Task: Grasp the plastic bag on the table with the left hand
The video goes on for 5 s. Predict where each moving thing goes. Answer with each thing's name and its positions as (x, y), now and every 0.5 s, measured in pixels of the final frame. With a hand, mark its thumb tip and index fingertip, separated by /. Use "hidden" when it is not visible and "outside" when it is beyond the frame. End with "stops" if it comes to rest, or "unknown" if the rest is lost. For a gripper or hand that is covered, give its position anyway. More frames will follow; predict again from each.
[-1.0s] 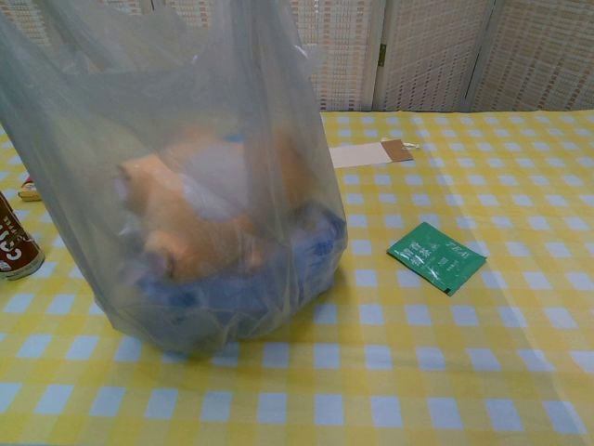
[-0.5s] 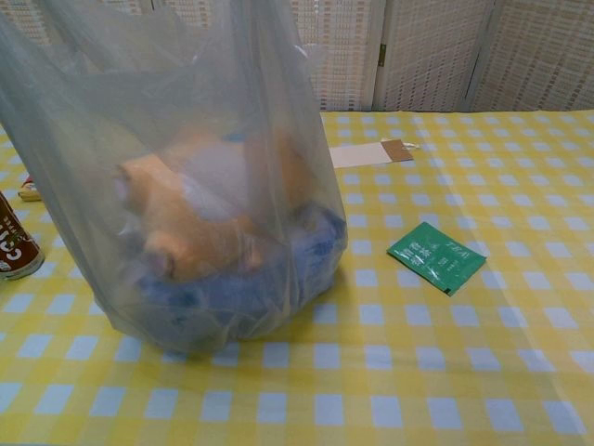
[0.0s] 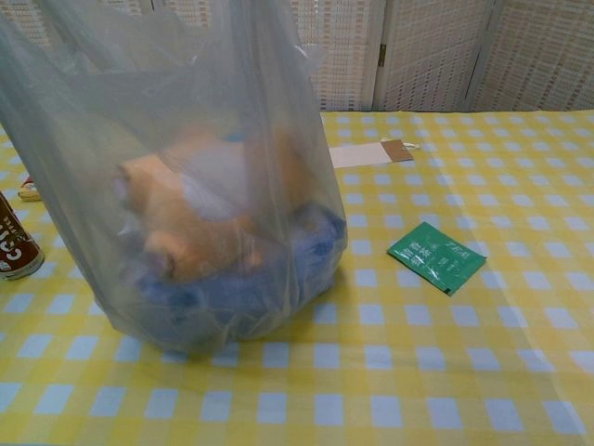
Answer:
translucent plastic bag with contents: (181, 167) (181, 167) (181, 167) (181, 167) (181, 168) (183, 170) (191, 172) (198, 172) (199, 169) (191, 165) (175, 163)
left hand: outside outside (0, 19)/(28, 0) (0, 29)/(54, 0) (0, 36)/(91, 0) (9, 55)/(154, 3) (56, 74)/(230, 19) (101, 45)/(289, 10) (120, 2)/(301, 0) (105, 0)/(256, 0) (79, 0)/(204, 0)

